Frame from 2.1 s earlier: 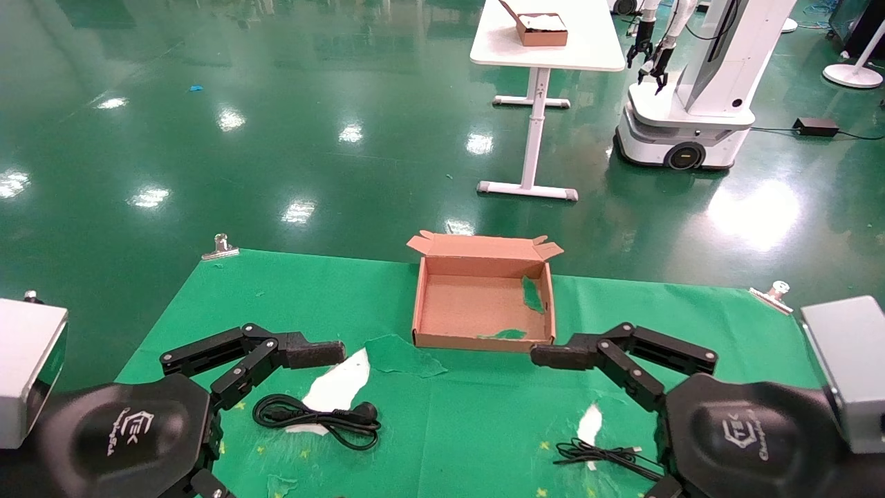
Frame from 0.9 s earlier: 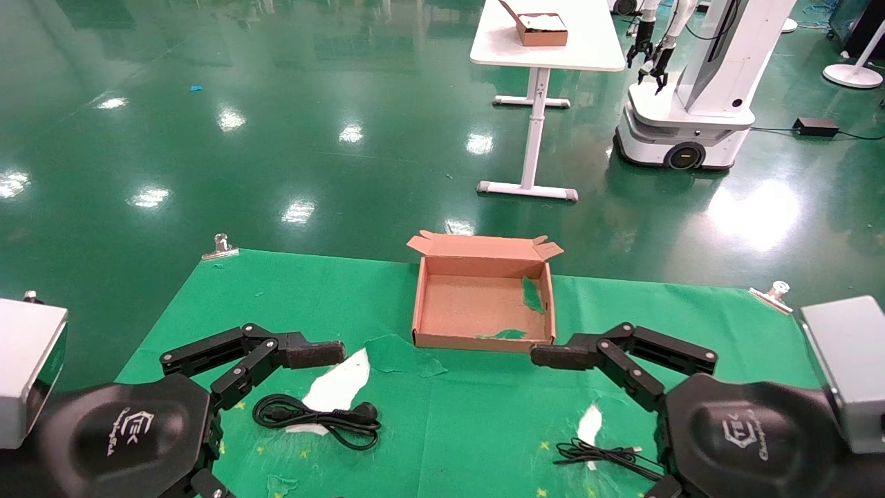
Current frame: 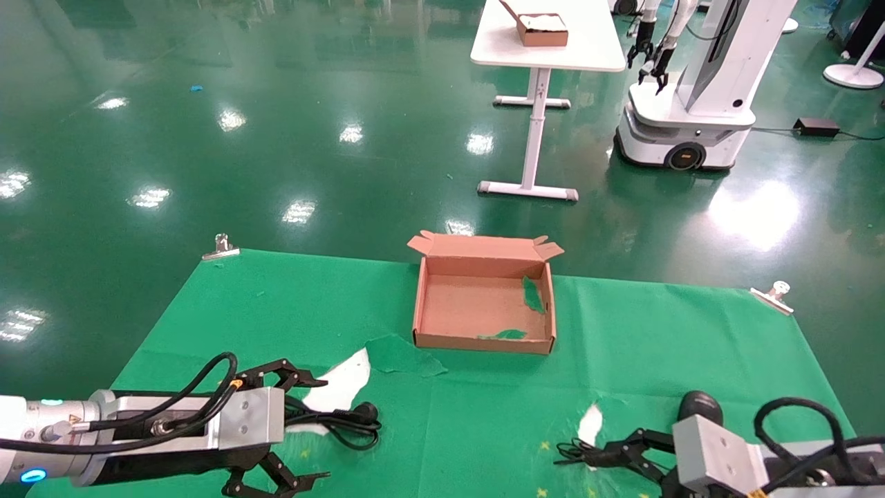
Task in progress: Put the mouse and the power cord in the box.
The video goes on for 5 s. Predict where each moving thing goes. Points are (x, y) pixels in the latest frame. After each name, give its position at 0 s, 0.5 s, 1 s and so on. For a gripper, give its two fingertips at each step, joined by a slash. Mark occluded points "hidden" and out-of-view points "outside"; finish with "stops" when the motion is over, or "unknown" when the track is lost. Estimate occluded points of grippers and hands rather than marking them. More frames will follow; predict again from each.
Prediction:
black coiled power cord: (317, 419) (317, 419) (317, 419) (317, 419) (317, 418) (319, 415) (321, 411) (356, 383) (412, 339) (468, 294) (493, 278)
black wired mouse: (696, 425) (696, 425) (696, 425) (696, 425) (696, 425) (696, 425) (696, 425) (700, 417) (707, 404) (715, 391) (691, 411)
robot's left gripper: (321, 471)/(324, 400) (320, 446)/(324, 385) (316, 425)/(319, 371) (314, 426)/(317, 373) (314, 425)/(317, 373) (314, 425)/(317, 373) (316, 421)/(319, 377) (319, 412)/(321, 386) (331, 390)/(331, 381) (421, 315)/(422, 308) (482, 284)/(483, 277)
robot's right gripper: outside/(592, 459) outside/(624, 465) outside/(659, 483) outside/(664, 479) (616, 480)/(626, 426) (606, 470)/(614, 418) (605, 468)/(612, 421) (603, 459)/(608, 430) (606, 442)/(607, 432) (649, 376)/(650, 372) (686, 336)/(687, 331)

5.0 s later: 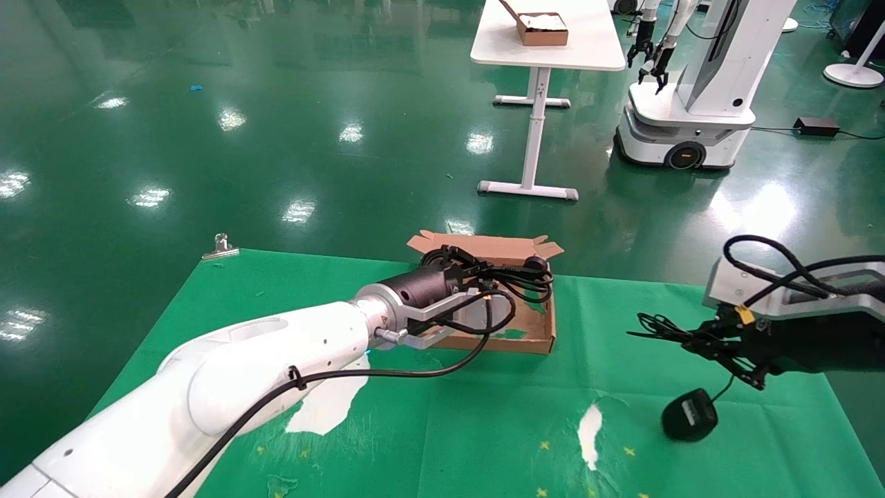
black coiled power cord: (494, 278) (485, 297) (478, 313) stops
black wired mouse: (689, 414) (651, 379) (599, 332) (518, 286) (478, 288) stops
robot's left gripper: (482, 283)/(483, 276) (463, 276)/(464, 265) (363, 247)/(358, 219) (332, 252)/(322, 207) (331, 255)/(319, 204) (331, 255)/(319, 205) (331, 255)/(319, 205) (331, 255)/(320, 205) (332, 256)/(320, 205) (348, 286)/(330, 236) (370, 323)/(347, 270)
robot's right gripper: (685, 335)/(687, 331) (653, 303)/(654, 298) (558, 243)/(559, 238) (470, 214)/(471, 210) (473, 262)/(475, 258) (475, 266)/(478, 259) (470, 273)/(480, 250) (460, 295)/(481, 258) (460, 311)/(489, 267) (477, 331)/(506, 277) (514, 405)/(532, 317)

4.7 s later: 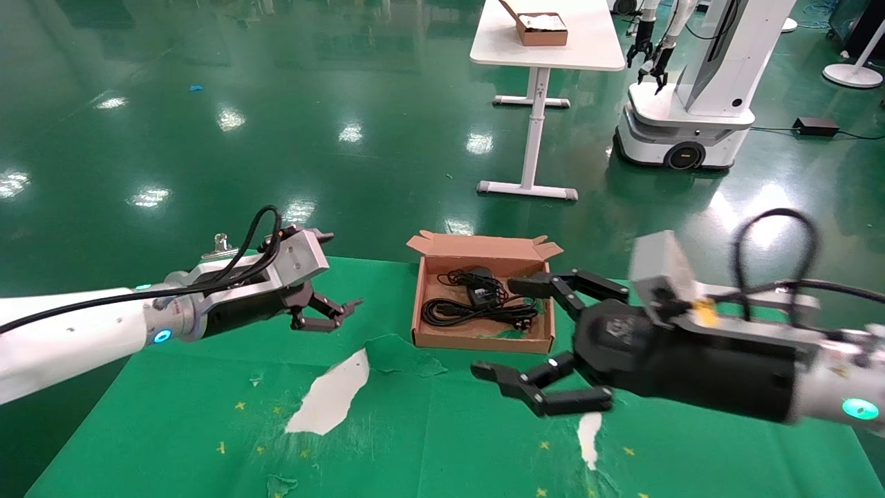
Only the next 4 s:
robot's left gripper: (356, 300)/(336, 249) (376, 334)/(352, 279) (378, 376)/(356, 306) (343, 472)/(338, 359) outside/(328, 380) outside/(331, 373) stops
robot's right gripper: (487, 346)/(514, 284) (528, 443)/(541, 338) (540, 476)/(547, 357) stops

